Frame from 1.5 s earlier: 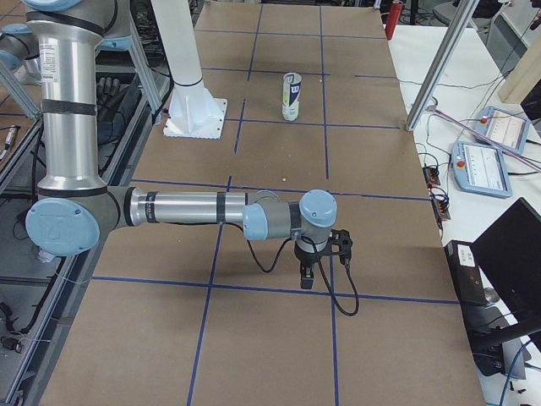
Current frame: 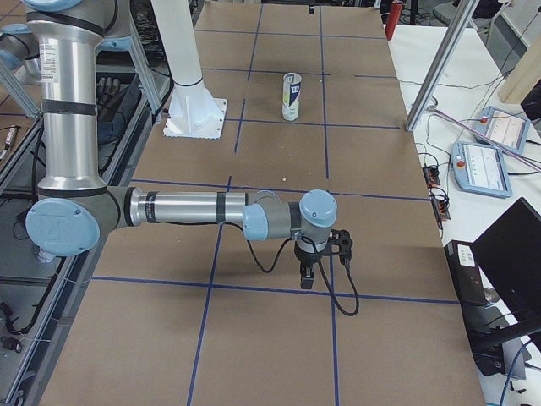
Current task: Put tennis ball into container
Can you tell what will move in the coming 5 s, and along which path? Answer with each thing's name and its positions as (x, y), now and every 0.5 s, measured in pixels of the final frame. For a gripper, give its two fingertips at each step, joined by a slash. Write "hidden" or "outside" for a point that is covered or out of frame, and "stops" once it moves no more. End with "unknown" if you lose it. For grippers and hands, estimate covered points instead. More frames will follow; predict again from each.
yellow tennis ball: hidden hidden hidden hidden hidden hidden (293, 75) (295, 68) (296, 61) (297, 58) (296, 68)
left gripper: (312, 14)/(312, 9) (305, 40)/(305, 34) (298, 65)/(298, 58) (294, 81)/(294, 73) (292, 87)/(292, 80) (293, 87)/(293, 80) (295, 75)/(295, 68) (297, 68)/(297, 61) (298, 62)/(298, 55) (299, 59)/(299, 52) (298, 69)/(298, 61)

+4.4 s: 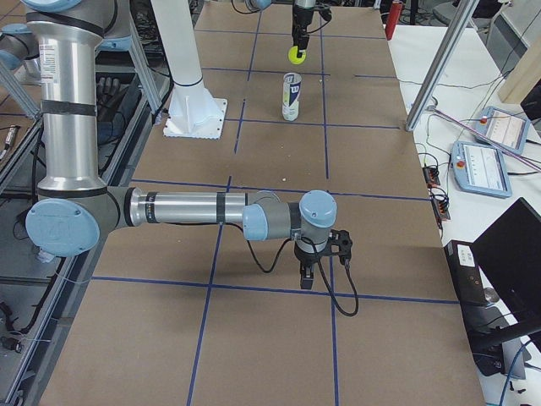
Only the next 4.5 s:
yellow tennis ball: (297, 55) (296, 66) (294, 76) (292, 82) stops
left gripper: (299, 57)/(299, 50) (298, 67)/(298, 60) (297, 70)/(297, 61) (297, 64)/(297, 55) (298, 57)/(298, 48) outside outside outside outside outside

